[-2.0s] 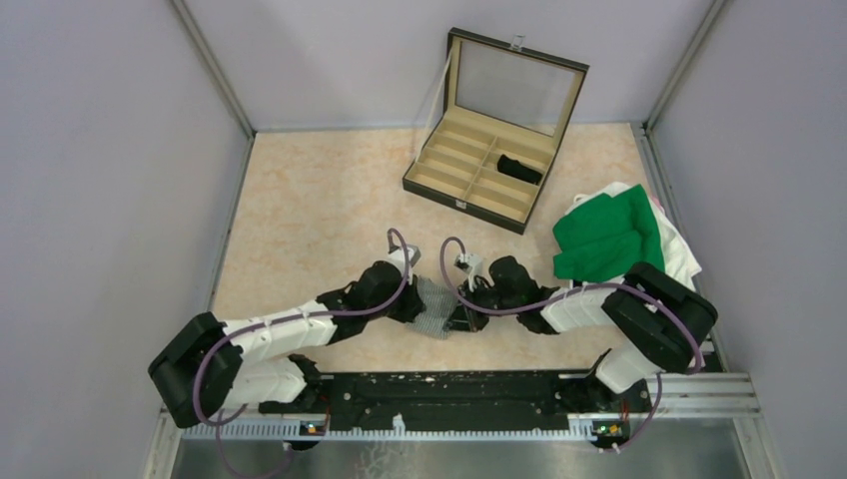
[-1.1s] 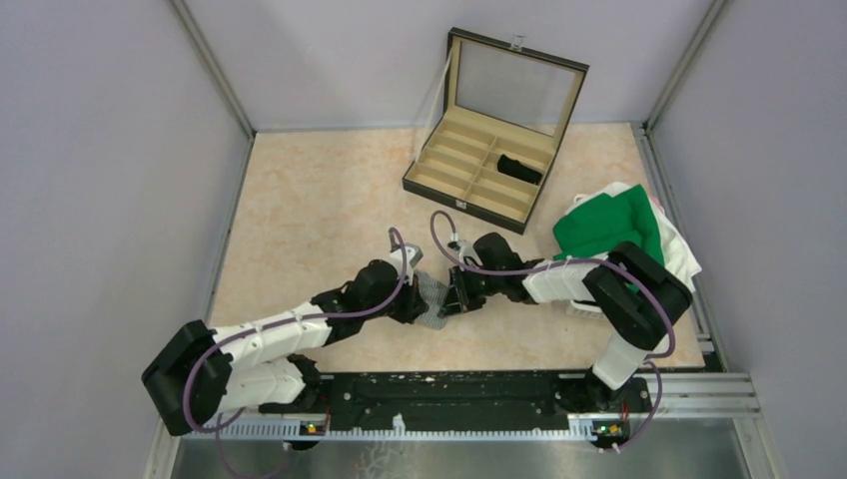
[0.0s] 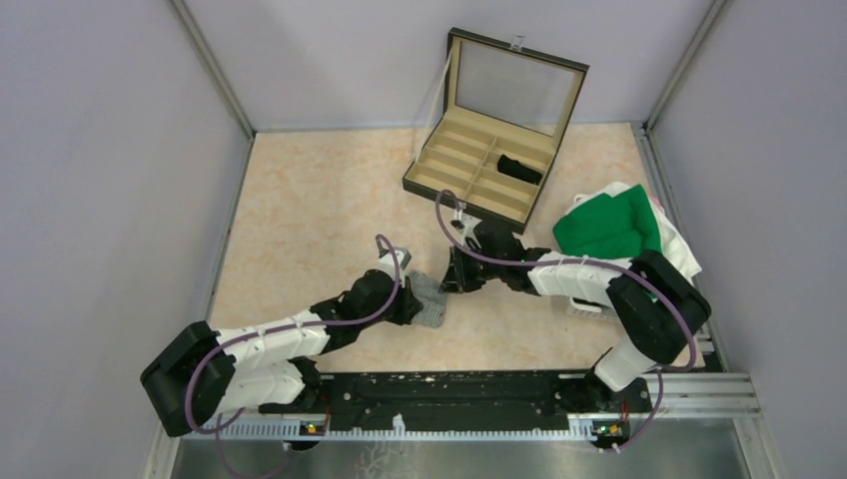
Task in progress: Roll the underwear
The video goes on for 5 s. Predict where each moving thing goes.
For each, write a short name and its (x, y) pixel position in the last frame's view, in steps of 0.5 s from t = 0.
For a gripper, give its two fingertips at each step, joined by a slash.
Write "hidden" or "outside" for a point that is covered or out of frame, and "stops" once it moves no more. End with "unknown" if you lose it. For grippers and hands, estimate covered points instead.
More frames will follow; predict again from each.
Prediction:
grey striped underwear: (426, 299) (426, 298) (427, 298) (429, 297) (430, 295) (430, 294) (430, 295) (424, 304) (417, 316) (421, 317) (426, 316)
robot's right gripper: (440, 289)/(441, 288) (443, 294)/(443, 294) (453, 296)/(454, 296) (446, 295)/(453, 283) (440, 322)/(441, 301) (434, 321)/(433, 298) (435, 306)/(435, 302) (435, 323)/(435, 321) (431, 335)/(431, 333) (433, 327)/(434, 326) (436, 323)/(437, 322)

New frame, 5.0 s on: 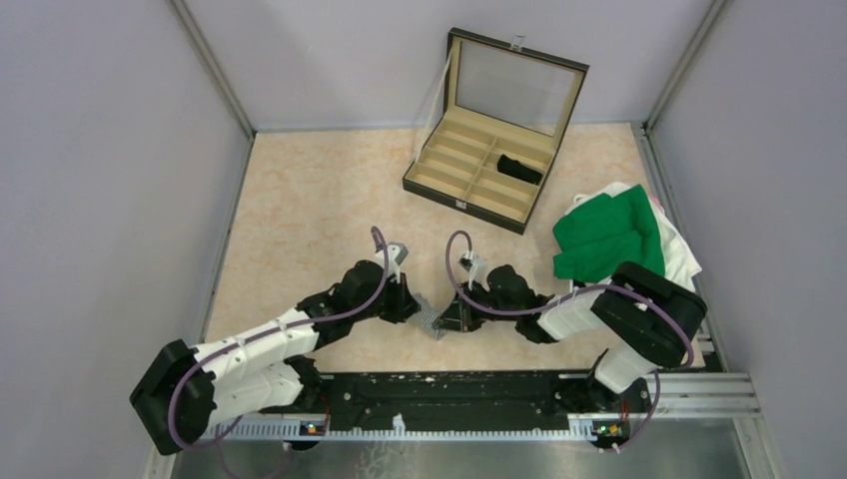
grey striped underwear: (426, 316) (428, 317) (429, 317) (429, 318) (429, 318) (429, 318) (429, 318) (430, 315) (447, 280) (479, 207) (502, 161)
robot's left gripper: (420, 307)/(420, 307) (425, 306)/(425, 306) (424, 309)/(424, 309) (423, 310)/(423, 310) (422, 311)/(422, 311) (422, 312)/(422, 312) (421, 313)/(421, 313) (419, 310)/(419, 310) (400, 275)/(401, 275) (392, 296)/(401, 296) (385, 297)/(408, 296)
robot's right gripper: (436, 323)/(437, 322) (439, 322)/(440, 322) (439, 323)/(450, 319) (429, 301)/(448, 291) (427, 314)/(448, 304) (422, 318)/(438, 310) (427, 320)/(432, 317) (429, 317)/(430, 316) (439, 296)/(441, 295) (483, 183)/(484, 182) (515, 166)/(516, 164)

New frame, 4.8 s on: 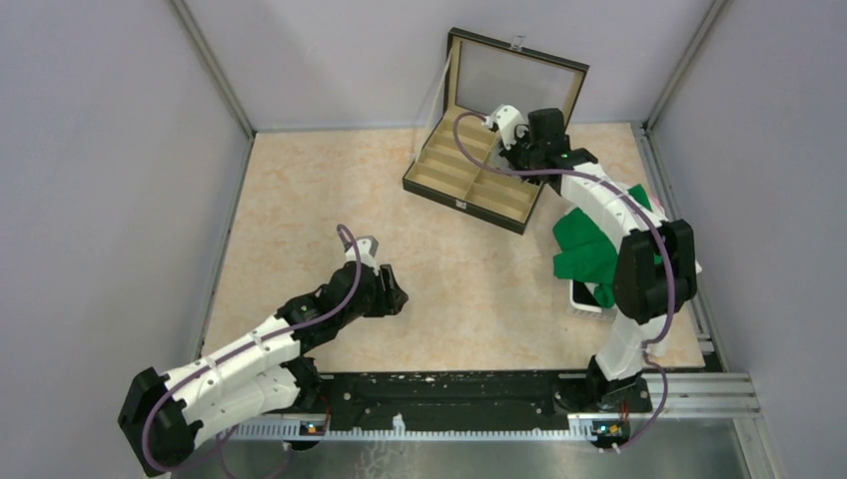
grey striped underwear: (502, 157) (504, 166) (505, 171) (506, 176) (507, 183) stops
robot's left gripper: (387, 297)/(406, 296) (383, 297)/(407, 295) (381, 297)/(407, 296) (381, 299)/(407, 298) (382, 300)/(407, 299) (381, 300)/(406, 299) (374, 298)/(406, 297) (359, 268)/(394, 263) (321, 246)/(360, 240) (302, 250)/(342, 244) (299, 253)/(339, 247)
robot's right gripper: (512, 164)/(513, 162) (511, 171)/(512, 169) (508, 177)/(509, 175) (506, 178)/(507, 176) (503, 191)/(505, 188) (502, 192)/(510, 179) (504, 166)/(521, 144) (504, 188)/(539, 179) (522, 237)/(559, 235) (546, 250)/(585, 244) (549, 250)/(588, 242)

